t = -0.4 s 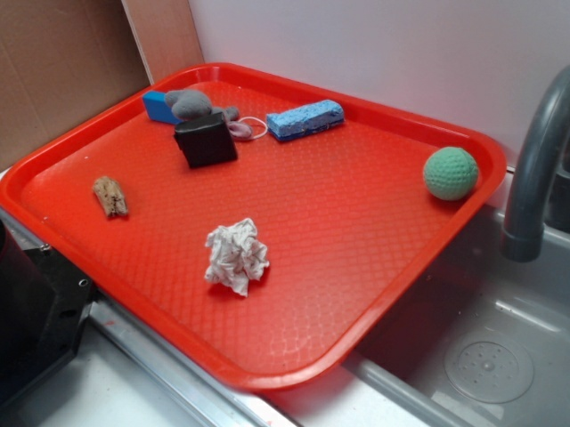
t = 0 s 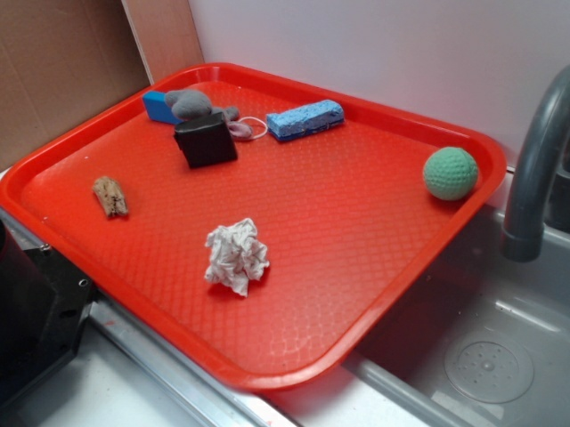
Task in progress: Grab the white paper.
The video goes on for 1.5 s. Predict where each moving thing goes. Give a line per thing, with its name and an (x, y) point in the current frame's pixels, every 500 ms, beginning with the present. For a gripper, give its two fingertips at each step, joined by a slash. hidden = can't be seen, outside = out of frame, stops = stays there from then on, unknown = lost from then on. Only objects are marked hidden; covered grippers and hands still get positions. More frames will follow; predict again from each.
crumpled white paper: (237, 256) (237, 256) (236, 256) (207, 250)
black robot gripper: outside (165, 145)/(160, 113) (223, 245)/(219, 209) (219, 267)/(214, 241)

